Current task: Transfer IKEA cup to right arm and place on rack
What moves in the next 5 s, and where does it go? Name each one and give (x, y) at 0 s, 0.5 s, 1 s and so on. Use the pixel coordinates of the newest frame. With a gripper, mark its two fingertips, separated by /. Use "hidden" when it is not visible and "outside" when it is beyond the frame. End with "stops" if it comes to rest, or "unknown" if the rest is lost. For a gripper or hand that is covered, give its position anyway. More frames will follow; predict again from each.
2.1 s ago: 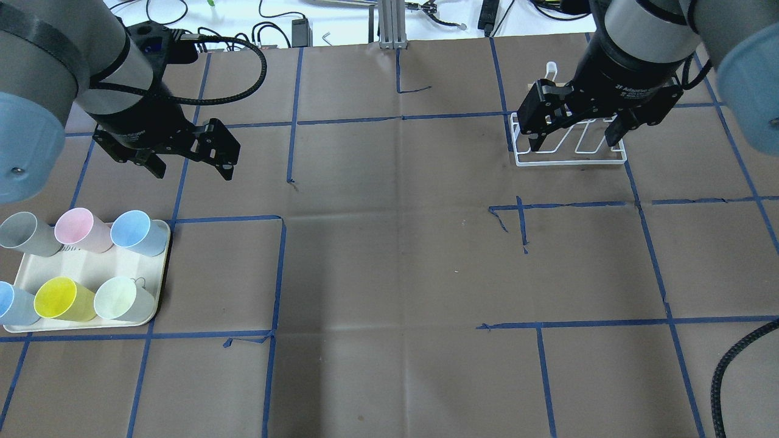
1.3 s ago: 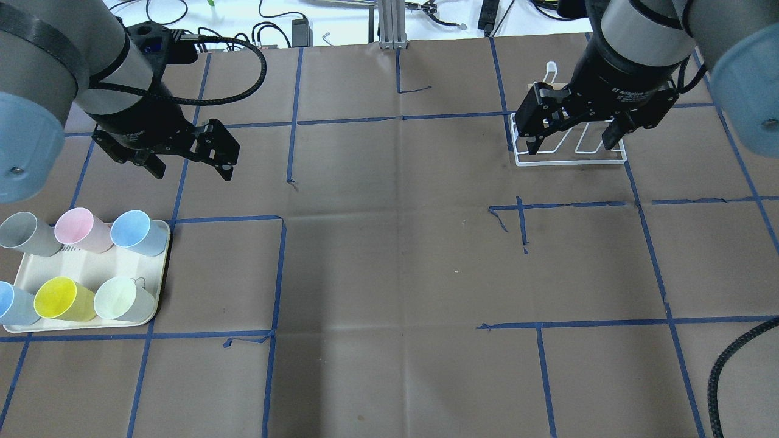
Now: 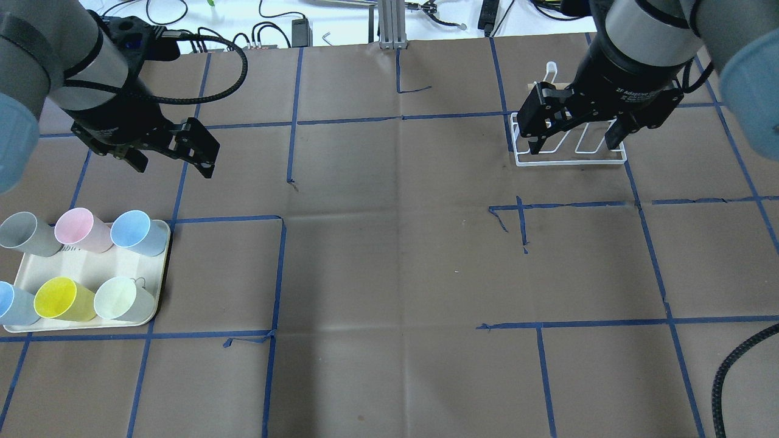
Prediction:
light blue cup: (139, 234) (139, 234) (139, 234) (139, 234) (139, 234) (139, 234) (139, 234) (139, 236) (131, 230) (107, 212) (76, 182)
robot's left gripper: (148, 168)/(209, 172) (82, 171)/(142, 175) (39, 180)/(96, 182) (62, 185)/(115, 188) (94, 201)/(142, 202) (121, 217)/(165, 217) (133, 230)/(174, 230) (143, 229)/(163, 229) (148, 225)/(149, 225) (122, 208)/(123, 209) (81, 172)/(82, 172)
robot's right gripper: (534, 149)/(603, 145) (534, 149)/(603, 146) (532, 149)/(601, 146) (510, 120)/(577, 123) (481, 80)/(540, 99) (459, 53)/(502, 91) (456, 56)/(479, 109) (452, 90)/(465, 142) stops

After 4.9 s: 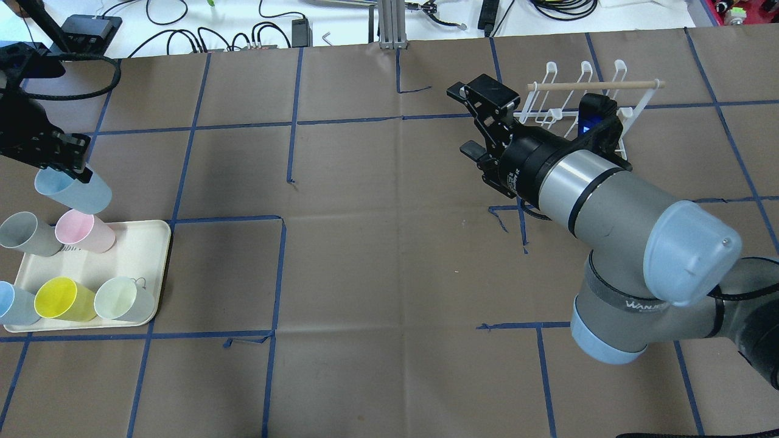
light blue cup: (74, 190) (87, 153) (147, 98) (195, 81) (249, 70) (303, 67) (349, 85) (387, 127) (395, 140) (403, 145) (407, 147)
robot's left gripper: (87, 180)/(89, 180) (96, 145)/(98, 145) (150, 92)/(151, 93) (195, 83)/(196, 83) (246, 79)/(247, 79) (301, 79)/(302, 80) (354, 99)/(355, 100) (385, 149)/(386, 150) (401, 167)/(401, 168) stops
robot's right gripper: (453, 90)/(464, 142) (457, 87)/(466, 140) (460, 85)/(468, 139) (467, 84)/(475, 138) (469, 90)/(473, 146) (470, 105)/(468, 162) (458, 117)/(456, 173) (448, 111)/(446, 170) (438, 120)/(438, 177) (431, 132)/(432, 188) (429, 132)/(430, 187)

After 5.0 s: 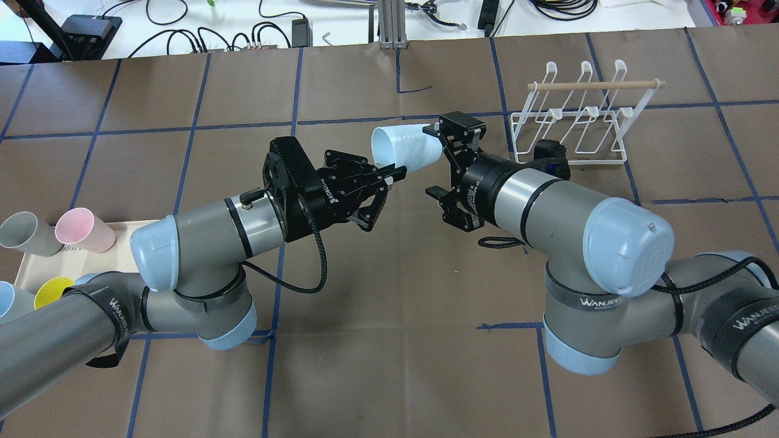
light blue cup: (407, 147) (407, 147) (407, 147) (407, 147) (407, 147) (405, 147) (405, 147) (404, 146) (404, 146) (404, 146) (442, 119)
robot's left gripper: (404, 168)/(405, 170) (404, 168)/(405, 169) (404, 168)/(405, 169) (404, 168)/(405, 169) (404, 168)/(405, 169) (403, 167)/(404, 169) (403, 167)/(404, 168) (403, 166)/(404, 167) (396, 156)/(408, 171) (364, 139)/(396, 179) (291, 112)/(327, 142)
robot's right gripper: (428, 130)/(430, 186) (425, 120)/(427, 176) (418, 116)/(421, 171) (414, 120)/(417, 175) (414, 121)/(417, 176) (413, 116)/(416, 170) (412, 117)/(415, 164) (411, 121)/(413, 161) (410, 121)/(413, 161) (410, 120)/(413, 160) (436, 96)/(445, 133)

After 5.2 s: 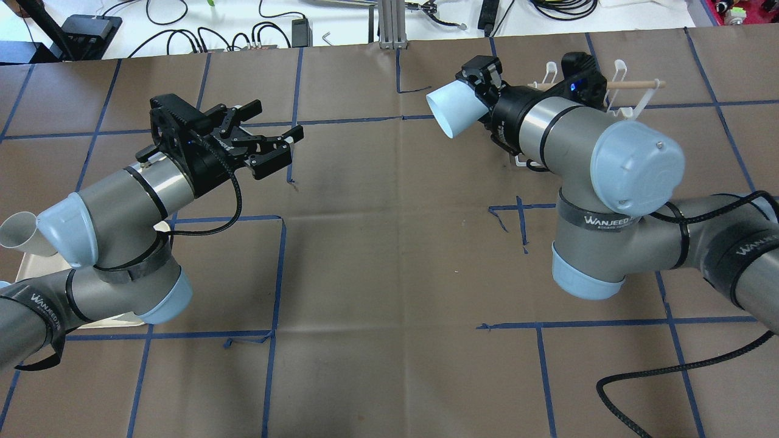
light blue cup: (459, 107) (522, 64) (558, 32) (566, 24) (563, 44) (558, 66) (549, 88) stops
robot's left gripper: (265, 105)/(303, 129) (216, 98)/(259, 107) (213, 114)/(259, 117) (205, 121)/(255, 122) (165, 129)/(222, 130) (149, 165)/(211, 164) (141, 189)/(203, 188) (97, 216)/(157, 212) (61, 239)/(118, 235) (71, 254)/(125, 254) (88, 285)/(137, 284)
robot's right gripper: (462, 76)/(475, 111) (529, 24)/(557, 47) outside/(593, 7) outside (553, 30)/(584, 37) (552, 40)/(583, 47) (544, 38)/(587, 48) (544, 22)/(589, 32) outside outside (491, 8)/(522, 52)

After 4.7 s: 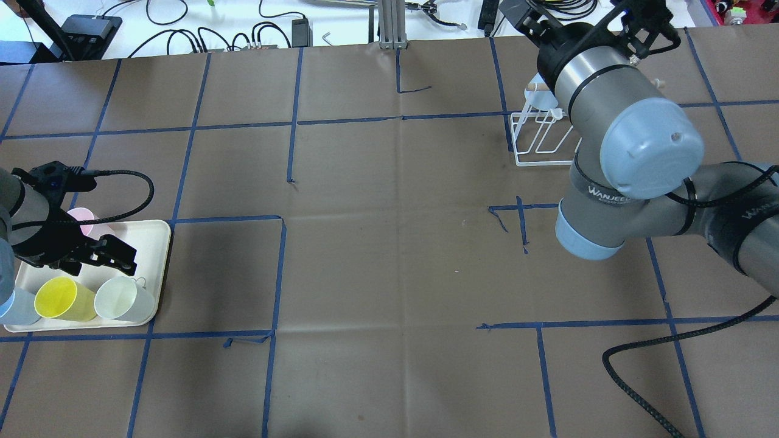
pale greenish-white cup: (124, 301) (124, 301) (124, 301) (124, 301) (120, 299) (109, 291) (72, 264) (85, 194) (119, 112) (194, 53) (259, 66)
robot's left gripper: (80, 269)/(132, 268) (98, 293)/(145, 292) (111, 296)/(157, 295) (113, 299)/(153, 298) (128, 302)/(138, 302) (123, 290)/(124, 290) (80, 260)/(81, 260) (68, 209)/(69, 209) (116, 107)/(117, 107) (195, 33)/(195, 33) (267, 60)/(267, 61)
robot's right gripper: outside/(555, 29) (475, 20)/(496, 70) (471, 30)/(480, 84) (471, 31)/(480, 85) (471, 29)/(480, 83) (471, 30)/(480, 84) (471, 32)/(480, 85) stops

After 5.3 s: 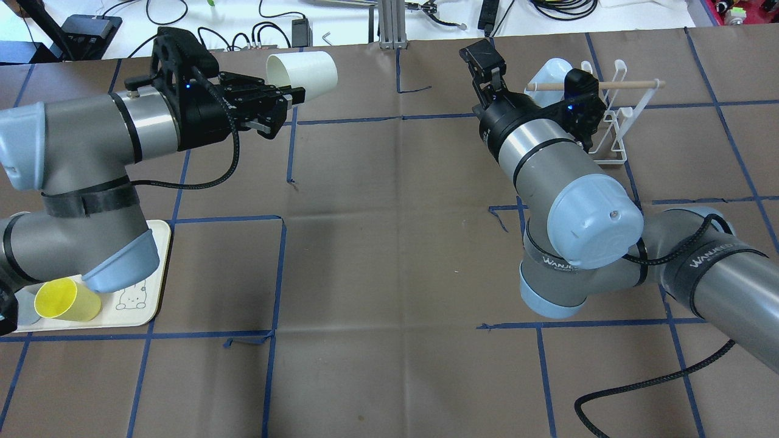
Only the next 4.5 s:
pale greenish-white cup: (302, 75) (336, 111) (368, 132) stops
robot's left gripper: (302, 92)/(303, 92) (337, 135)/(337, 135) (367, 158)/(368, 159) stops
robot's right gripper: (467, 52)/(477, 104) (433, 80)/(442, 133) (421, 93)/(424, 149) (425, 112)/(427, 167) (415, 115)/(415, 171) (400, 114)/(402, 170) (390, 105)/(392, 161) (385, 97)/(387, 153) stops

